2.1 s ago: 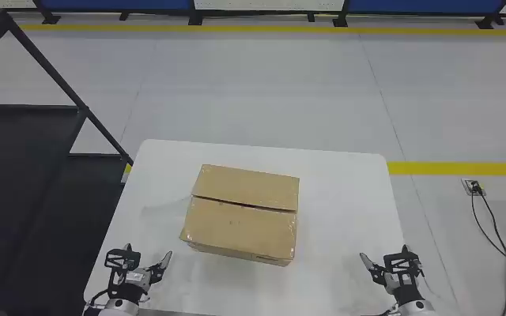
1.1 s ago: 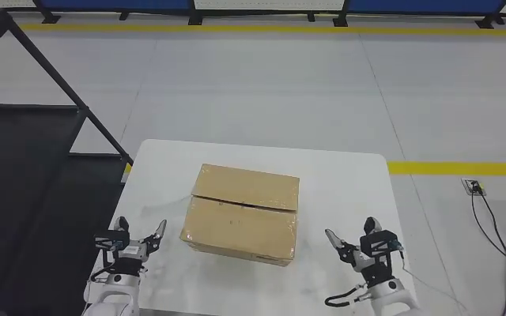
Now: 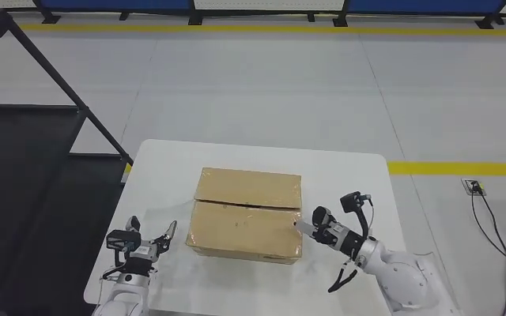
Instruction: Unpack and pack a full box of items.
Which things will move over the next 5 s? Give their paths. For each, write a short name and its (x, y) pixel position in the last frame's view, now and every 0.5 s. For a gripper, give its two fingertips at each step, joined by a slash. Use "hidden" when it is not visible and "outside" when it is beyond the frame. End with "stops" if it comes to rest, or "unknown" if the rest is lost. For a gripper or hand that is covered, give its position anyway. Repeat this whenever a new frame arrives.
robot's left gripper: (130, 218)/(178, 223) (125, 219)/(174, 223) (130, 214)/(179, 223) (147, 224)/(189, 257) (159, 228)/(197, 263) (162, 227)/(201, 261) (160, 228)/(200, 261) (160, 230)/(199, 261) (153, 230)/(194, 259) (108, 226)/(157, 237) (116, 222)/(165, 236)
robot's right gripper: (295, 225)/(316, 212) (293, 234)/(300, 216) (307, 290)/(301, 248) (296, 297)/(297, 259) (297, 238)/(303, 232) (280, 198)/(285, 217) (277, 170)/(280, 194) (266, 130)/(284, 153) (254, 132)/(277, 155) (225, 171)/(248, 182) (221, 177)/(246, 187)

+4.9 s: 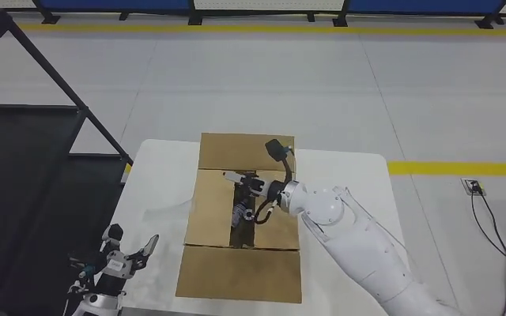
robot's left gripper: (111, 225)/(159, 237) (126, 223)/(174, 241) (154, 224)/(201, 249) (150, 218)/(199, 234) (122, 223)/(170, 230) (109, 230)/(157, 231) (101, 228)/(153, 227) (105, 212)/(161, 218) (196, 199)/(241, 226) (238, 209)/(273, 233) (254, 209)/(286, 235)
robot's right gripper: (225, 173)/(248, 183) (211, 185)/(236, 196) (200, 169)/(215, 183) (183, 176)/(197, 185) (196, 173)/(206, 180) (235, 168)/(235, 173) (242, 170)/(243, 175) (254, 168)/(254, 173) (321, 184)/(307, 180) (353, 200)/(337, 198) (359, 196)/(342, 196)

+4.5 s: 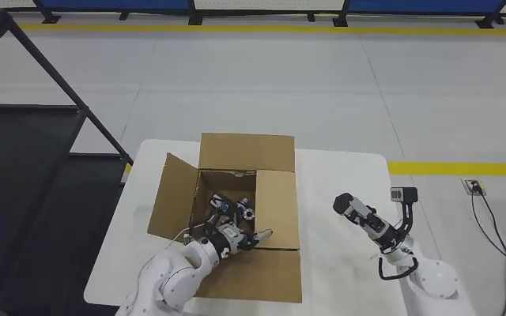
robot's left gripper: (238, 209)/(273, 233) (254, 209)/(286, 235) (271, 206)/(304, 235) (290, 205)/(328, 240) (312, 220)/(352, 259) (313, 218)/(355, 253) (291, 197)/(339, 239) (145, 185)/(195, 217) (68, 216)/(109, 234) (57, 215)/(83, 221) (42, 222)/(56, 225)
robot's right gripper: (353, 200)/(337, 198) (359, 196)/(342, 196) (374, 201)/(355, 199) (386, 207)/(365, 203) (424, 226)/(395, 218) (423, 224)/(395, 217) (414, 200)/(390, 195) (313, 174)/(324, 166) (245, 191)/(280, 178) (234, 215)/(266, 187) (237, 227)/(264, 194)

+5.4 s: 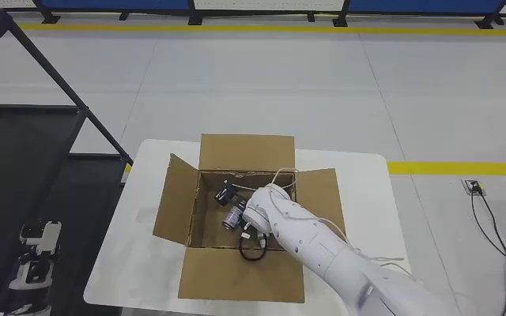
blue spray can: (234, 215) (231, 213) (222, 207) stops
silver metal cylinder: hidden hidden hidden hidden (340, 183) (365, 196) (362, 205) stops
robot's right gripper: (237, 227)/(259, 200) (243, 214)/(249, 207) (239, 199)/(245, 193) (267, 185)/(276, 181) (338, 175)/(349, 176) (364, 192)/(373, 195) (358, 200)/(372, 203) (354, 169)/(395, 182) (257, 197)/(304, 178) (241, 228)/(280, 209) (244, 231)/(276, 219)

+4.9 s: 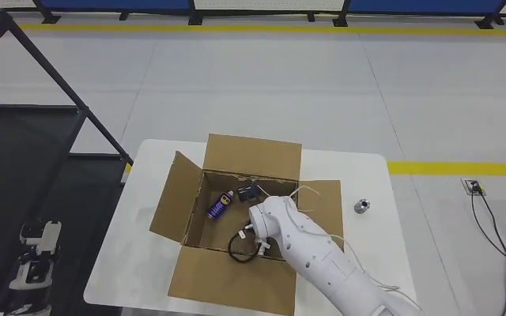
white bottle: (261, 235) (261, 233) (296, 194) (379, 225) (376, 230) (374, 233) (374, 233) hidden (374, 233) stops
robot's left gripper: (42, 222)/(56, 225) (42, 222)/(56, 225) (42, 222)/(56, 225) (42, 222)/(56, 225) (42, 222)/(56, 225) (42, 222)/(56, 225) (42, 222)/(56, 225) (39, 222)/(52, 224) outside/(3, 229) (11, 232)/(18, 229) (11, 232)/(18, 229)
robot's right gripper: (242, 230)/(279, 217) (252, 221)/(259, 218) (289, 177)/(300, 177) (376, 206)/(386, 210) (371, 218)/(379, 221) (367, 217)/(386, 223) (371, 209)/(394, 217) (291, 187)/(342, 175) (219, 210)/(256, 182) (204, 221)/(237, 191) (212, 231)/(232, 191)

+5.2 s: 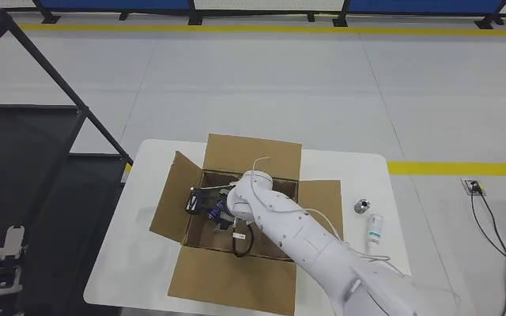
robot's left gripper: (11, 232)/(18, 229) (11, 232)/(18, 229) (11, 232)/(18, 229) (11, 232)/(18, 229) (11, 232)/(18, 229) (41, 225)/(66, 227) (77, 221)/(114, 229) (129, 223)/(162, 257) (120, 216)/(158, 239) (117, 214)/(162, 226) (149, 211)/(191, 231)
robot's right gripper: (216, 234)/(228, 192) (215, 234)/(227, 191) (210, 233)/(217, 190) (205, 233)/(217, 191) (207, 241)/(216, 198) (200, 225)/(219, 187) (203, 223)/(223, 185) (205, 220)/(225, 183) (208, 224)/(225, 186) stops

